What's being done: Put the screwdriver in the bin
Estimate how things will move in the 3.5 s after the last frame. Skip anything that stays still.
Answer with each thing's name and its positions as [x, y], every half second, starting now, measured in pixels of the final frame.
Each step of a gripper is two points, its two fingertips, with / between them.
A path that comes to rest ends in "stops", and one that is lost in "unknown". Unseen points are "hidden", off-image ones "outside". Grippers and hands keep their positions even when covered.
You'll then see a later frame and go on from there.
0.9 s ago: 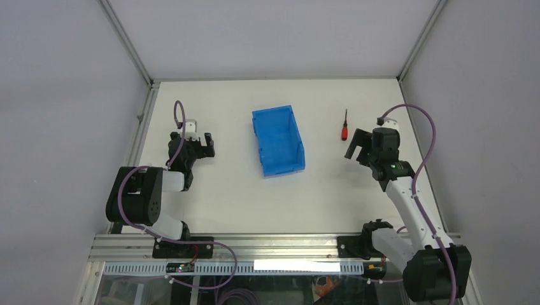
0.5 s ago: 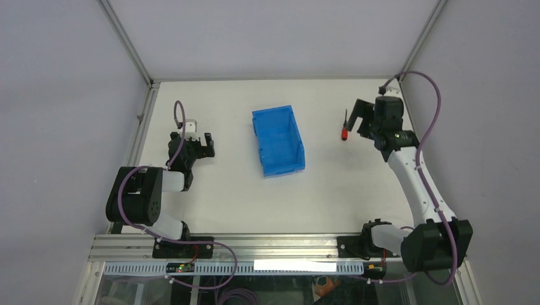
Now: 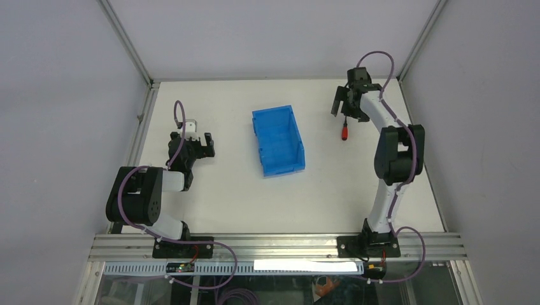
red-handled screwdriver: [345, 126] [345, 126] [349, 112] [300, 105] [278, 124] [277, 146] [278, 152] [278, 152]
robot's right gripper: [338, 115]/[359, 120] [342, 131]/[348, 133] [346, 121]/[350, 122] [304, 110]/[308, 110] [272, 126]/[276, 125] [279, 156]/[283, 155] [275, 156]/[289, 152] [292, 113]/[319, 110]

